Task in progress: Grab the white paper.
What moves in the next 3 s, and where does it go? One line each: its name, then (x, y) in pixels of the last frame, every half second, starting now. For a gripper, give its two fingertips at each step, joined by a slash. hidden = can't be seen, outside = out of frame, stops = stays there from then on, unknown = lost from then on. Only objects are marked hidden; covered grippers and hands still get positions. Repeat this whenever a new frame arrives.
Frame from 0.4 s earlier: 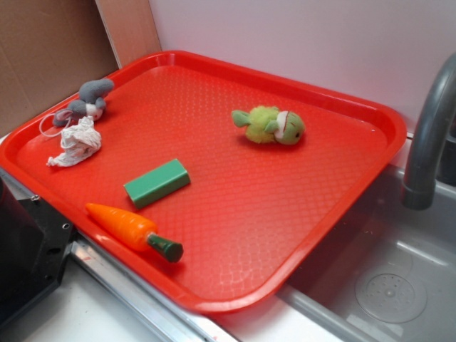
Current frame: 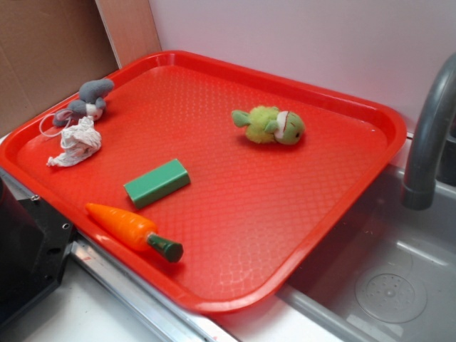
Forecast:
robot's right gripper: outside outside/(52, 21) (21, 89)/(81, 82) (42, 125)/(97, 119) (54, 145)/(106, 143) (74, 150)/(112, 148) (83, 148)/(102, 148)

